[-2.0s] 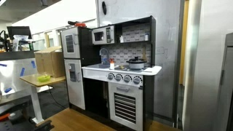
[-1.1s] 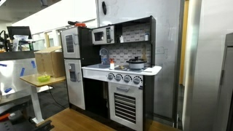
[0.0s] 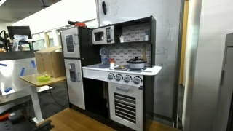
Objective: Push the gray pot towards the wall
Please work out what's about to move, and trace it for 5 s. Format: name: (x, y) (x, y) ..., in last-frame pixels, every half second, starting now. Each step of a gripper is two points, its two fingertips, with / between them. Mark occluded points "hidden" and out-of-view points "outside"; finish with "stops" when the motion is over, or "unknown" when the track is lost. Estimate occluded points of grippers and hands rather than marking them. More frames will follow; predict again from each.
black robot gripper: outside outside (90, 14)/(104, 10) (94, 15)/(108, 12) (96, 16)/(109, 13) (103, 28)/(118, 28) (109, 39)/(123, 40) (119, 44)/(132, 45) (123, 45)/(136, 44) (121, 48)/(134, 48) (119, 51)/(132, 52)

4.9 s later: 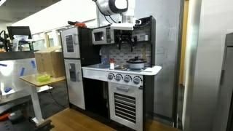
black robot gripper: (119, 50)/(132, 51) (119, 57)/(131, 58) (120, 61)/(133, 62) (122, 62)/(135, 62) (124, 62)/(135, 62) (127, 62)/(134, 62) (130, 62)/(134, 62) (132, 62)/(133, 62) (135, 64)/(136, 64) (137, 64)/(138, 64) (137, 64)/(138, 64)

